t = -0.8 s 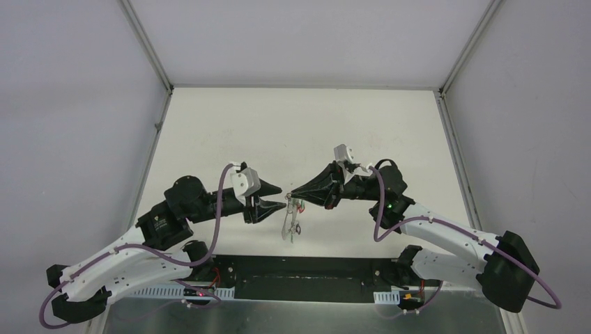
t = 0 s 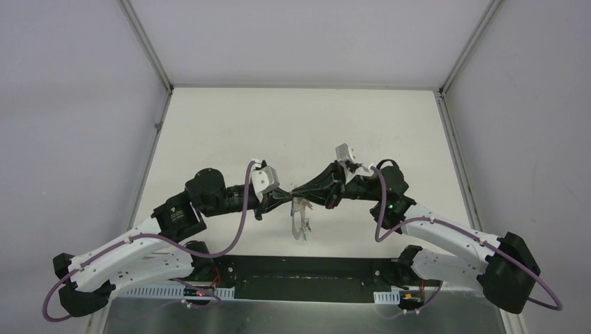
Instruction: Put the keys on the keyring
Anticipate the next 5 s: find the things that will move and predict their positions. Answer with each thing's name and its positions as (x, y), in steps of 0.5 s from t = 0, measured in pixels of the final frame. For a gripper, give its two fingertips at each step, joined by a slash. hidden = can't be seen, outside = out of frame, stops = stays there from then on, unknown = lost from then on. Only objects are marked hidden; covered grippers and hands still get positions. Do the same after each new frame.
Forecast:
large metal keyring with tagged keys: (299, 217) (303, 214) (313, 207) (297, 215) (304, 212) (310, 210) (313, 214) (310, 214) stops
robot's left gripper: (294, 197)/(294, 197) (295, 198)/(296, 200) (301, 193)/(301, 194) (292, 190)/(295, 198) (277, 179)/(288, 207) (289, 180)/(304, 206) (286, 177)/(305, 197) (278, 178)/(300, 192) (265, 174)/(287, 175) (238, 173)/(258, 169) (223, 166)/(247, 168)
robot's right gripper: (291, 192)/(291, 192) (292, 190)/(292, 190) (294, 186)/(294, 186) (296, 184)/(296, 184) (304, 183)/(304, 183) (308, 186)/(308, 186) (290, 193)/(290, 193) (284, 189)/(289, 183) (307, 166)/(321, 155) (355, 153)/(375, 151) (372, 163)/(397, 163)

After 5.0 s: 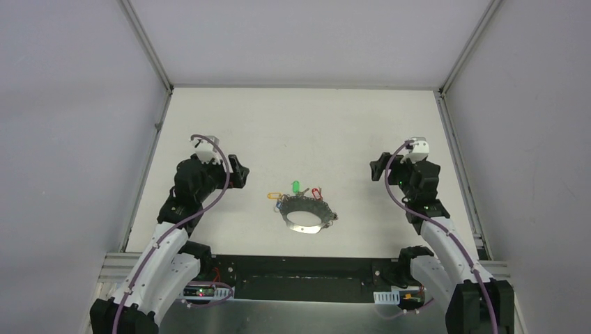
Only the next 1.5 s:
robot's right gripper: (372, 162)/(397, 162) (377, 173)/(403, 175) (380, 163)/(405, 165) (381, 160)/(405, 162)

